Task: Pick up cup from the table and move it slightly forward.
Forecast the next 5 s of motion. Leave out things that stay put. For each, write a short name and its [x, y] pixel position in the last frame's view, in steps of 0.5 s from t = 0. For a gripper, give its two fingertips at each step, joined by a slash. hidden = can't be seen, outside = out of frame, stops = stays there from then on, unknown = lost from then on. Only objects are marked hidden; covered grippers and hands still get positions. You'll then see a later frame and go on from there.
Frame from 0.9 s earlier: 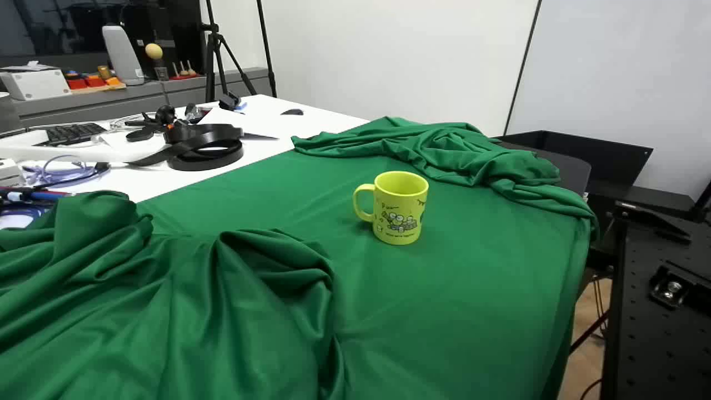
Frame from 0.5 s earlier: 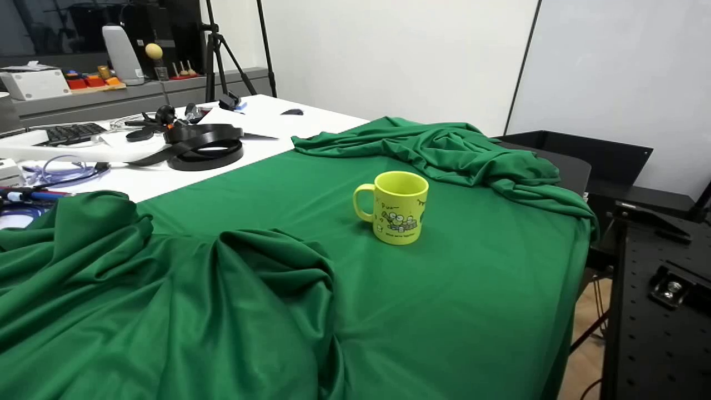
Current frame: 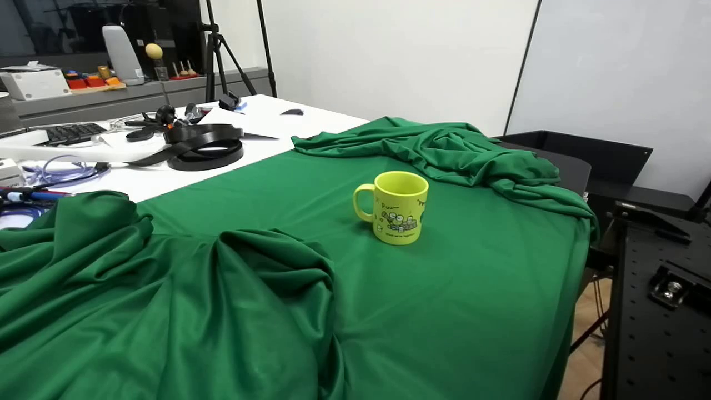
yellow-green mug: [397, 208] [397, 208] [397, 208] [397, 208] [397, 208] [397, 208] [393, 206] [390, 204] [384, 200] [362, 182] [339, 182]
black robot gripper: outside outside outside [382, 120]/[437, 112] [382, 132]/[435, 123] [371, 176]/[420, 162] [370, 184]/[404, 174] [369, 190]/[389, 184] [366, 193]/[373, 190] [344, 174]/[350, 171] [320, 174]/[327, 171]

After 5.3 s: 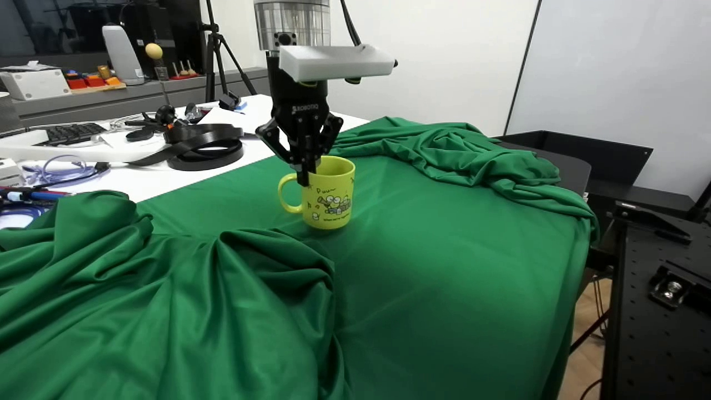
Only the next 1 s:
yellow-green mug: [323, 192] [323, 199] [323, 207]
black robot gripper: [303, 184]/[310, 181] [292, 184]/[318, 176] [281, 183]/[327, 170]

